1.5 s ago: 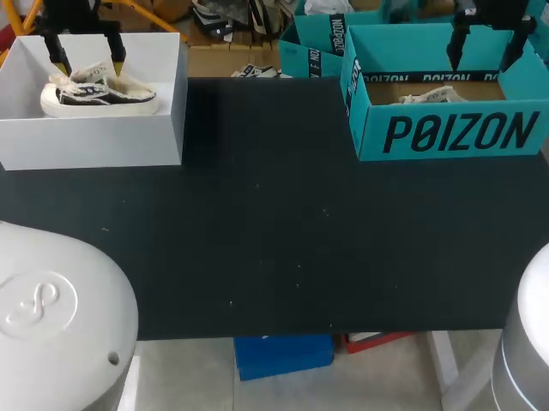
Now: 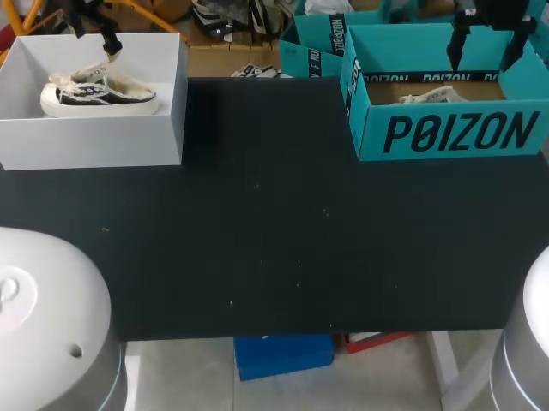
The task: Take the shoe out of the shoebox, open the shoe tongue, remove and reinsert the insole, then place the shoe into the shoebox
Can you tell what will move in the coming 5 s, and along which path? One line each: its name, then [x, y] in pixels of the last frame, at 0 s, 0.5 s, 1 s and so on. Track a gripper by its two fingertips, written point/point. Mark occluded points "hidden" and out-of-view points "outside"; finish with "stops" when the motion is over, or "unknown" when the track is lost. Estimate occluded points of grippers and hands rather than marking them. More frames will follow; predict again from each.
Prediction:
black and white canvas shoe: [99, 94] [99, 94] [99, 94] [99, 94] [99, 94] [99, 94] [99, 93] [99, 87] [99, 66] [118, 49] [163, 62]
robot's left gripper: [82, 35]/[111, 58] [68, 52]/[77, 80] [79, 59]/[74, 85] [88, 74]/[85, 89] [92, 87]/[89, 98] [98, 100]/[96, 109] [103, 109]/[103, 112] [102, 96]/[102, 97] [103, 72]/[103, 73] [124, 56]/[124, 57] [175, 69]/[175, 71]

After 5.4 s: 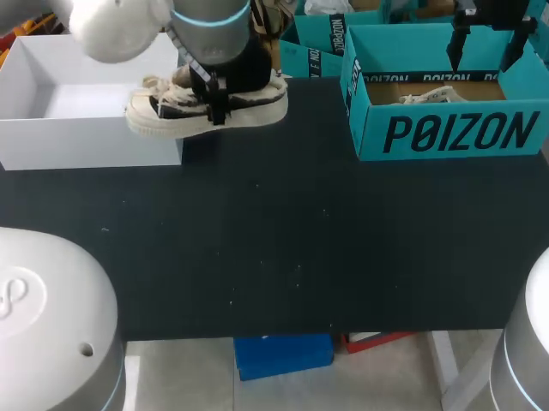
black and white canvas shoe: [207, 103] [221, 152] [232, 179] [240, 204] [242, 206] stops
robot's left gripper: [219, 119]/[220, 121] [232, 165]/[232, 167] [240, 192]/[240, 194] [248, 217]/[249, 218] [259, 192]/[262, 218] [238, 166]/[249, 204] [193, 148]/[198, 185] [150, 157]/[150, 193] stops
robot's right gripper: [456, 71]/[499, 70] [456, 71]/[499, 70] [456, 71]/[499, 70] [456, 71]/[499, 70] [456, 71]/[499, 70] [456, 71]/[499, 70] [456, 71]/[499, 70] [456, 71]/[499, 70] [444, 47]/[486, 41] [380, 74]/[414, 55] [385, 84]/[401, 58]

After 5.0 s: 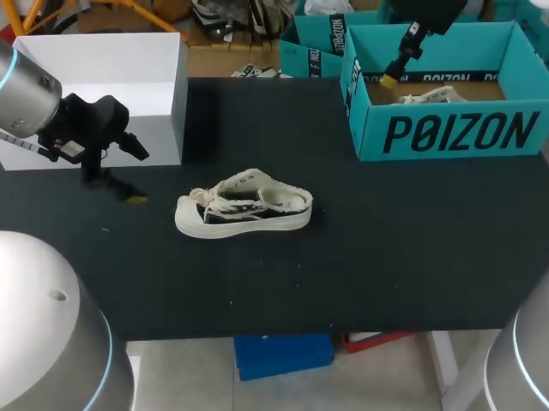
robot's right gripper: [385, 84]/[401, 58] [424, 98]/[417, 67] [389, 138]/[382, 102] [377, 143]/[370, 108] [375, 144]/[368, 109] [342, 179]/[340, 142] [312, 201]/[311, 164] [293, 213]/[292, 179] [283, 225]/[282, 192] [282, 225]/[282, 193] [288, 222]/[287, 189]

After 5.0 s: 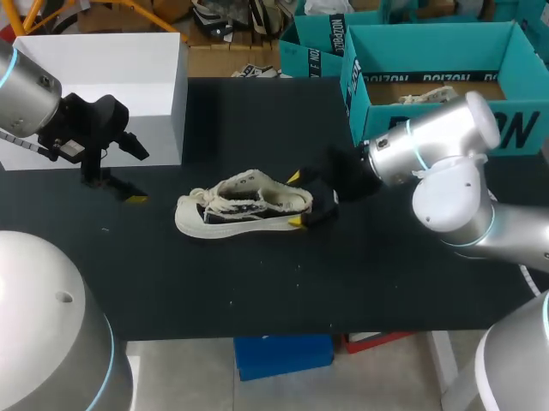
robot's left gripper: [146, 159]/[146, 195] [146, 159]/[146, 195] [146, 159]/[146, 195] [146, 159]/[146, 195] [146, 159]/[146, 195] [146, 159]/[146, 195] [153, 165]/[155, 200] [173, 173]/[195, 200] [177, 172]/[201, 198] [181, 173]/[220, 185] [207, 174]/[251, 178]
robot's right gripper: [288, 222]/[287, 189] [300, 216]/[299, 182] [297, 218]/[296, 185] [287, 221]/[287, 189] [283, 226]/[283, 195] [278, 226]/[277, 199] stops

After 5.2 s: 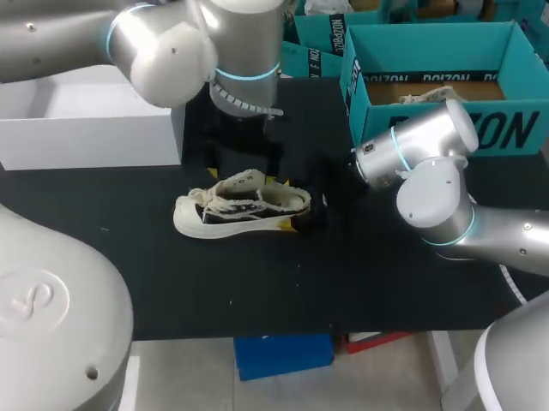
robot's left gripper: [220, 174]/[263, 181] [229, 184]/[269, 195] [227, 192]/[260, 206] [242, 194]/[248, 197] [243, 182]/[244, 182] [222, 174]/[223, 174] [203, 184]/[204, 184] [192, 197]/[193, 197] [186, 188]/[217, 187] [204, 174]/[227, 180] [233, 173]/[233, 173]

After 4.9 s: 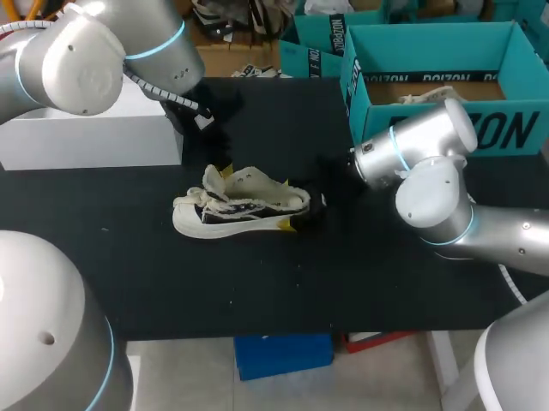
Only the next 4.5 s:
robot's left gripper: [230, 174]/[231, 175] [238, 173]/[238, 173] [241, 173]/[241, 173] [250, 182]/[250, 182] [248, 189]/[248, 189] [251, 194]/[251, 194] [269, 204]/[269, 204] [270, 215]/[270, 215] [269, 222]/[269, 222] [268, 224]/[268, 225]

